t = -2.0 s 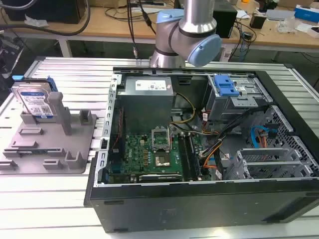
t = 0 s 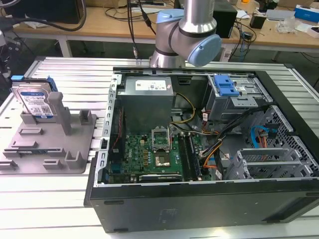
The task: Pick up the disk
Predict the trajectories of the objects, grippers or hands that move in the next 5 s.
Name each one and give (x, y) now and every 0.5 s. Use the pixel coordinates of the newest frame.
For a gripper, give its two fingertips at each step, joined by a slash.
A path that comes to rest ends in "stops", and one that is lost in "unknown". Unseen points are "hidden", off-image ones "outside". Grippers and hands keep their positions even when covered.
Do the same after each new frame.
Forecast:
black two-finger gripper: (9, 88)/(0, 93) (10, 88)/(0, 92) (11, 88)/(0, 90) (12, 87)/(0, 88) (12, 87)/(0, 86) (13, 87)/(0, 84) (14, 86)/(0, 82) (15, 84)/(1, 79) (16, 83)/(2, 77) (15, 83)/(5, 75) (14, 84)/(7, 74)

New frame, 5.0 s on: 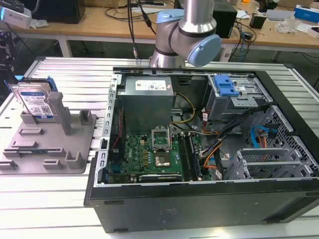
black two-finger gripper: (14, 84)/(7, 74) (14, 83)/(9, 73) (13, 82)/(11, 72) (12, 83)/(14, 71) (11, 83)/(17, 71) (11, 81)/(17, 69) (10, 80)/(18, 67) (9, 79)/(18, 67) (10, 80)/(18, 68) (11, 82)/(19, 69) (12, 84)/(20, 71)

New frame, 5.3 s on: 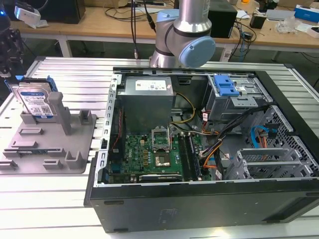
black two-finger gripper: (12, 85)/(20, 72) (14, 86)/(22, 73) (15, 87)/(23, 74) (16, 88)/(23, 75) (16, 89)/(24, 76) (17, 90)/(25, 77) (18, 91)/(26, 78) (18, 92)/(26, 79) (19, 93)/(27, 80) stops

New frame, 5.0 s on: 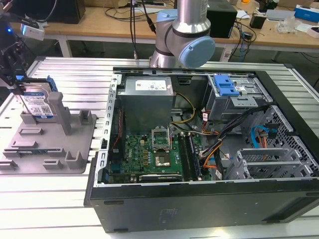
hard disk in blue caddy: (36, 100) (36, 100) (36, 99) (36, 99) (36, 99) (36, 99) (36, 98) (34, 96) (32, 91) (28, 81) (25, 72)
black two-finger gripper: (19, 95)/(27, 82) (19, 95)/(27, 82) (20, 94)/(27, 83) (21, 94)/(25, 87) (21, 94)/(25, 87) (21, 94)/(25, 87) (21, 93)/(25, 86) (19, 90)/(23, 83) (16, 85)/(20, 78) (10, 71)/(15, 65) (5, 58)/(9, 52)

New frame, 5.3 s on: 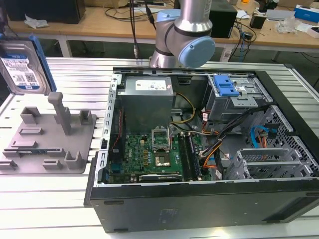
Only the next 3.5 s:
hard disk in blue caddy: (22, 66) (18, 55) (14, 44) (10, 32) stops
black two-finger gripper: (1, 50)/(6, 44) (0, 38)/(1, 31) outside outside outside outside outside outside

